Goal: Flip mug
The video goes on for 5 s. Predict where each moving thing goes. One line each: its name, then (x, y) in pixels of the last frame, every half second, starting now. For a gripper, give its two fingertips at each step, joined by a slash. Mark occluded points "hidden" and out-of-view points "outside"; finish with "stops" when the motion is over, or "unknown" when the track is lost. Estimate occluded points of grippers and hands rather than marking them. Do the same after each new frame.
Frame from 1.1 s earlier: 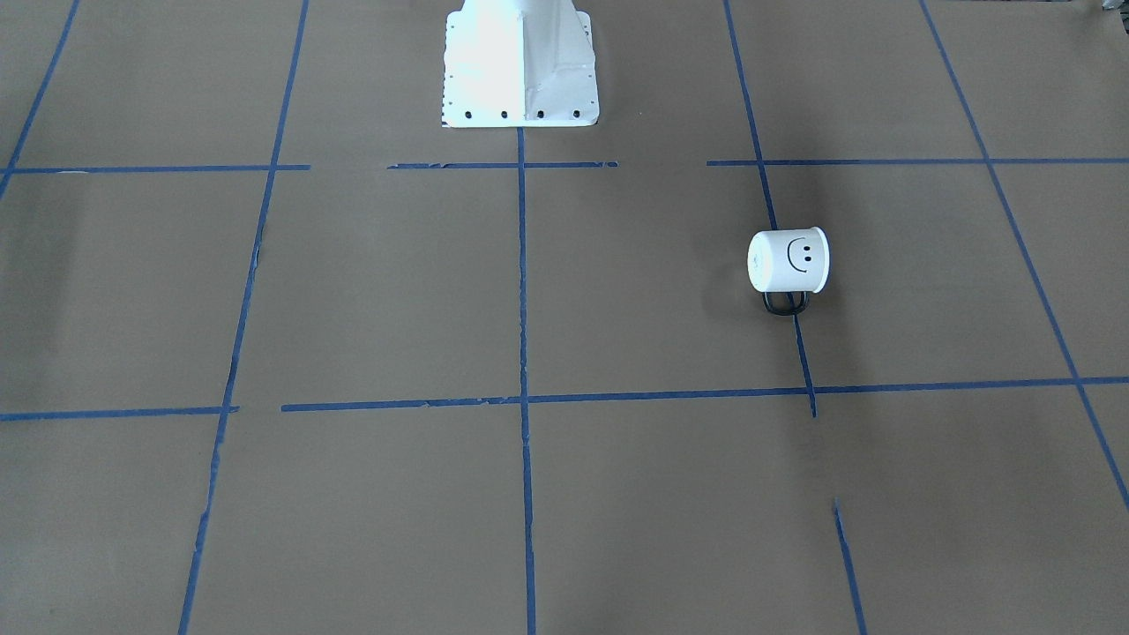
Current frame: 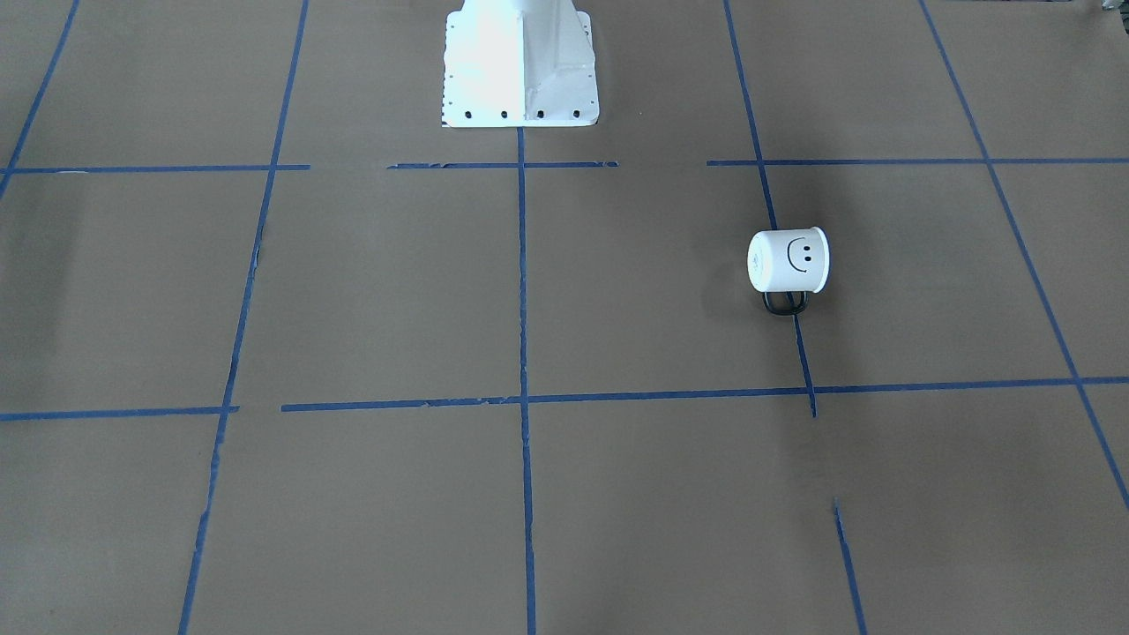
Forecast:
white smiley mug with black handle: (788, 265) (788, 265) (788, 265) (788, 265) (788, 265) (762, 266) (727, 267) (678, 280) (616, 301) (554, 323) (532, 306)
robot's left gripper: outside outside/(1073, 251) (968, 268)/(917, 261) (864, 265)/(829, 247) (818, 267)/(789, 246) (792, 258)/(776, 244) (737, 251)/(734, 248) (658, 269)/(657, 268) (585, 306)/(582, 307) (528, 326)/(524, 327) (500, 311)/(497, 312)

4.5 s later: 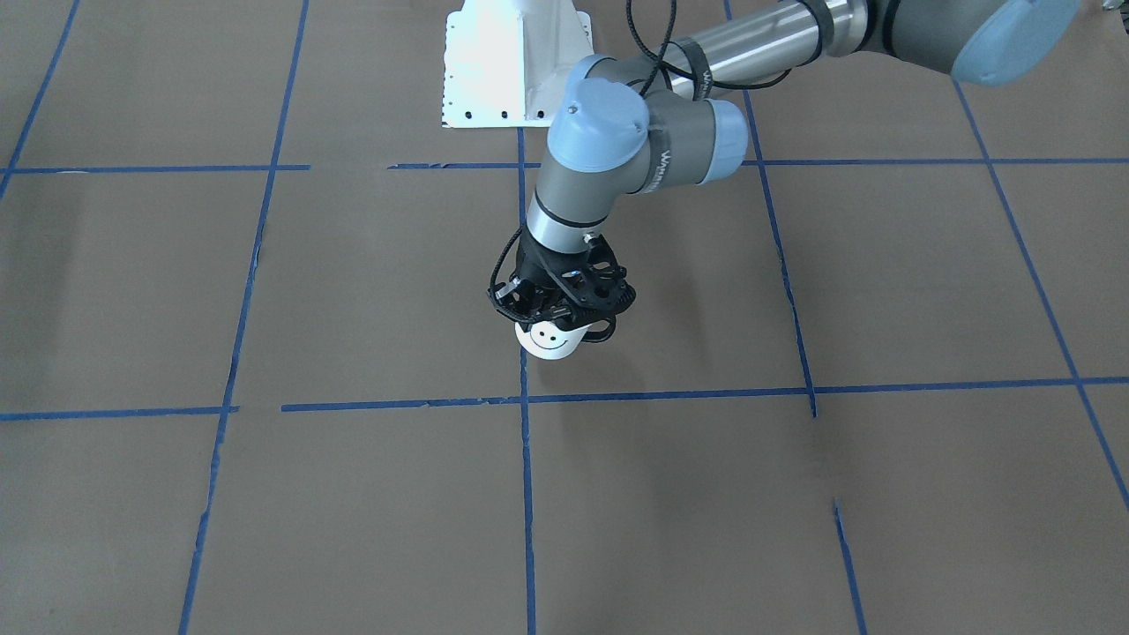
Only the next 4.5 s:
white smiley mug with black handle: (554, 323) (532, 306) (517, 295) stops
robot's left gripper: (528, 326)/(524, 327) (500, 311)/(497, 312) (501, 284)/(470, 292) (571, 255)/(502, 260) (858, 295)/(784, 284) outside/(1095, 265) outside outside outside outside

